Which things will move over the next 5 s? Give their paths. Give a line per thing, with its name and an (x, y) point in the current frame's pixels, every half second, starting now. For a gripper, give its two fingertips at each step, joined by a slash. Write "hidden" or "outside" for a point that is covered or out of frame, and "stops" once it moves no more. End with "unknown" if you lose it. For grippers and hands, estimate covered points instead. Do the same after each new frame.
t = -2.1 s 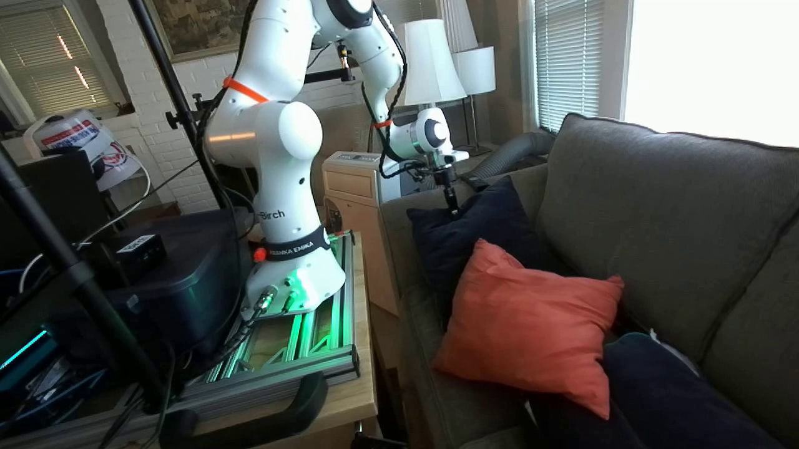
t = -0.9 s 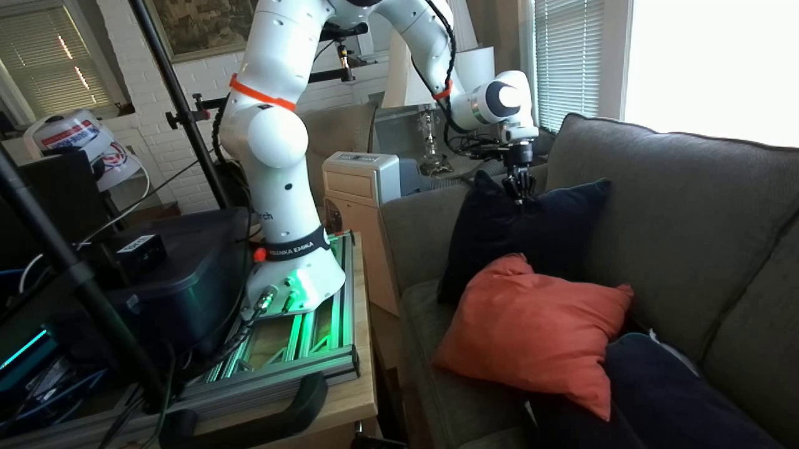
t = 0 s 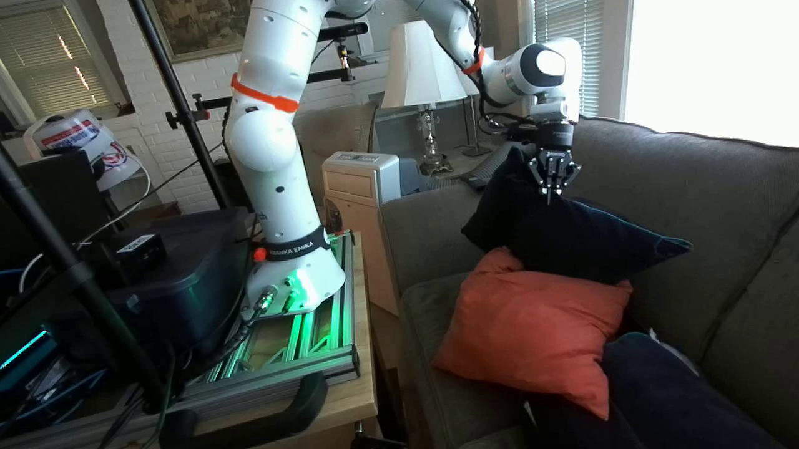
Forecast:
navy pillow with teal piping: (558, 228) (537, 239) (521, 248) (512, 253) (512, 253) (512, 253) (510, 255) (509, 256) (508, 257) (510, 254) (514, 247)
gripper: (548, 205)/(552, 205) (573, 175)/(577, 175) (592, 142)/(599, 142) (562, 171)/(582, 169) (546, 200)/(563, 201) (558, 214)/(573, 215) (555, 225)/(579, 221) (556, 240)/(569, 238) (540, 249)/(543, 249) (538, 230)/(541, 230) (549, 208)/(551, 208)

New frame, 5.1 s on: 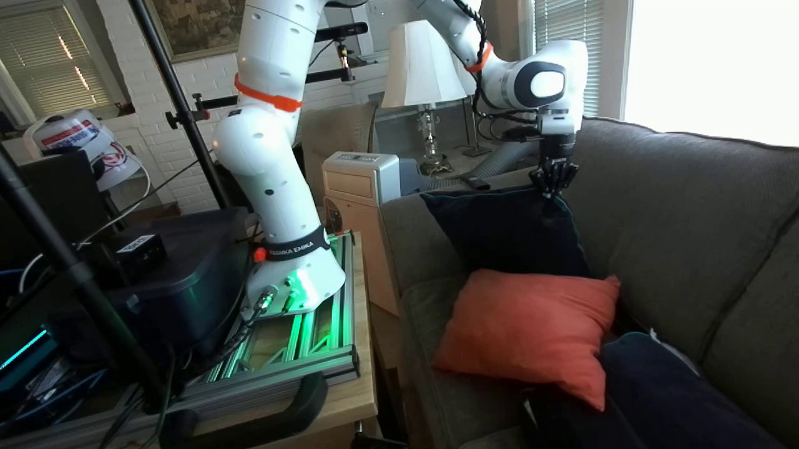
navy pillow with teal piping: (514, 246) (518, 242) (521, 234) (533, 221) (558, 201) (583, 182) (582, 169) (583, 158) (571, 159) (547, 163) (513, 160)
gripper: (550, 207)/(553, 206) (561, 194)/(562, 193) (555, 181)/(556, 180) (570, 163)/(572, 162) (580, 131)/(582, 130) (581, 92)/(583, 92) (578, 75)/(580, 75) (570, 44)/(573, 45) (550, 46)/(553, 47) (511, 53)/(515, 55) (477, 37)/(482, 38)

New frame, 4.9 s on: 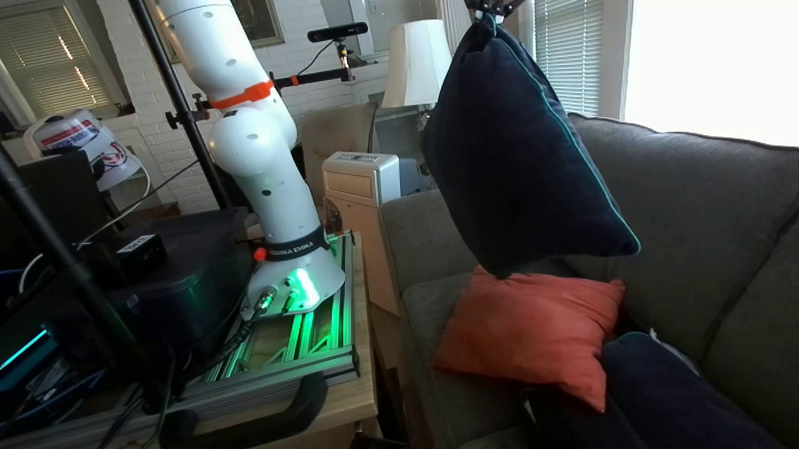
navy pillow with teal piping: (516, 158) (498, 182) (495, 242) (515, 268) (522, 273) (522, 278) (522, 284) (522, 286) (526, 282) (530, 275) (533, 269)
gripper: (481, 39)/(485, 40) (457, 65)/(461, 66) (465, 136)/(469, 138) (511, 174)/(514, 176) (516, 193)/(518, 194) (505, 214)/(508, 215) (520, 226)/(523, 227) (520, 232)/(536, 233) (522, 219)/(557, 216) (530, 205)/(573, 198) (540, 188)/(585, 177)

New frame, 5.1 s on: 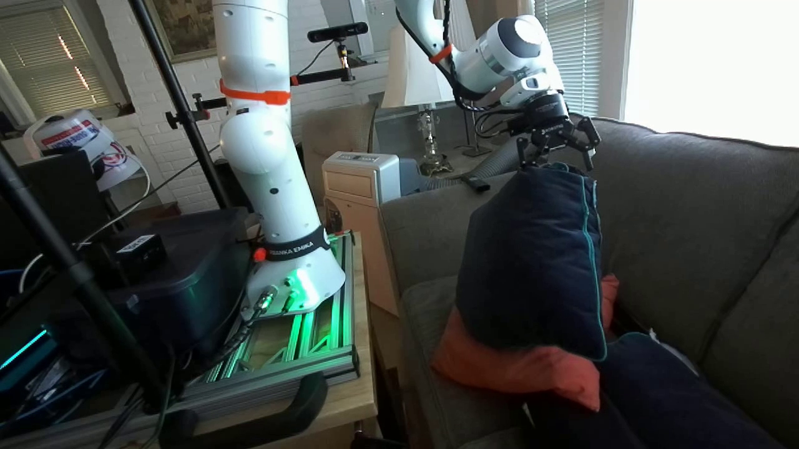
navy pillow with teal piping: (534, 267) (537, 259) (537, 260) (538, 262) (559, 265) (590, 273) stops
gripper: (545, 182)/(590, 169) (555, 171)/(599, 154) (562, 167)/(607, 149) (553, 179)/(602, 169) (568, 154)/(620, 136) (568, 154)/(621, 135) (520, 212)/(564, 204) (500, 234)/(536, 221) (477, 234)/(500, 220) (469, 246)/(481, 232) (472, 261)/(474, 251)

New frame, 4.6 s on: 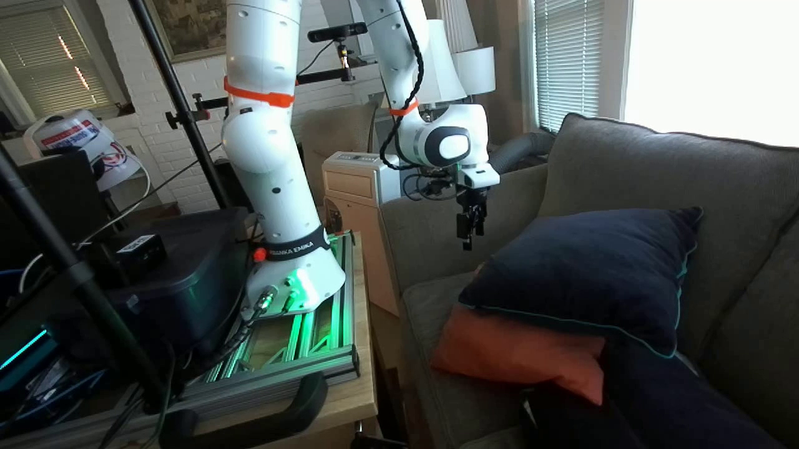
navy pillow with teal piping: (588, 274) (588, 274) (588, 274) (588, 274) (588, 275) (589, 276) (590, 277) (587, 274) (576, 270) (564, 266) (555, 265)
gripper: (469, 249)/(479, 235) (474, 264)/(475, 254) (473, 269)/(474, 264) (463, 277)/(469, 273) (461, 289)/(467, 285) (463, 296)/(465, 295) (462, 294)/(462, 294) (458, 267)/(459, 267) (446, 241)/(446, 241) (440, 227)/(440, 227) (429, 215)/(429, 215)

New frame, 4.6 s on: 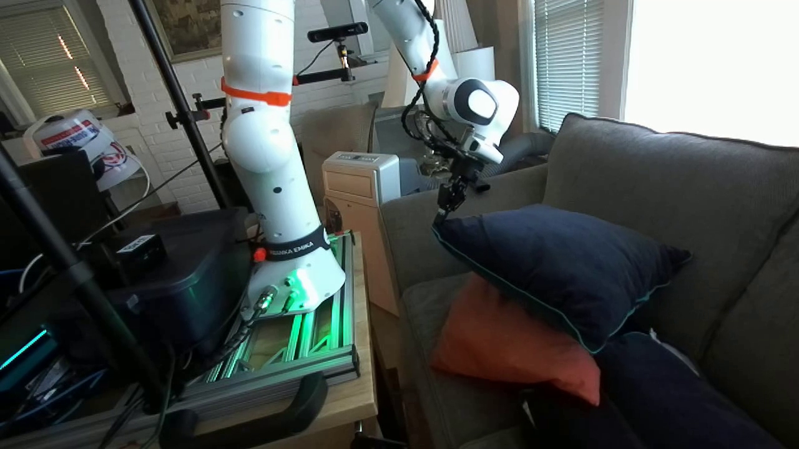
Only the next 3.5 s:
navy pillow with teal piping: (562, 266) (553, 265) (544, 264) stops
gripper: (439, 224)/(439, 224) (426, 214)/(426, 214) (410, 212)/(411, 213) (428, 204)/(432, 206) (465, 197)/(471, 201) (493, 193)/(504, 188) (510, 191)/(515, 178) (513, 184)/(511, 169)

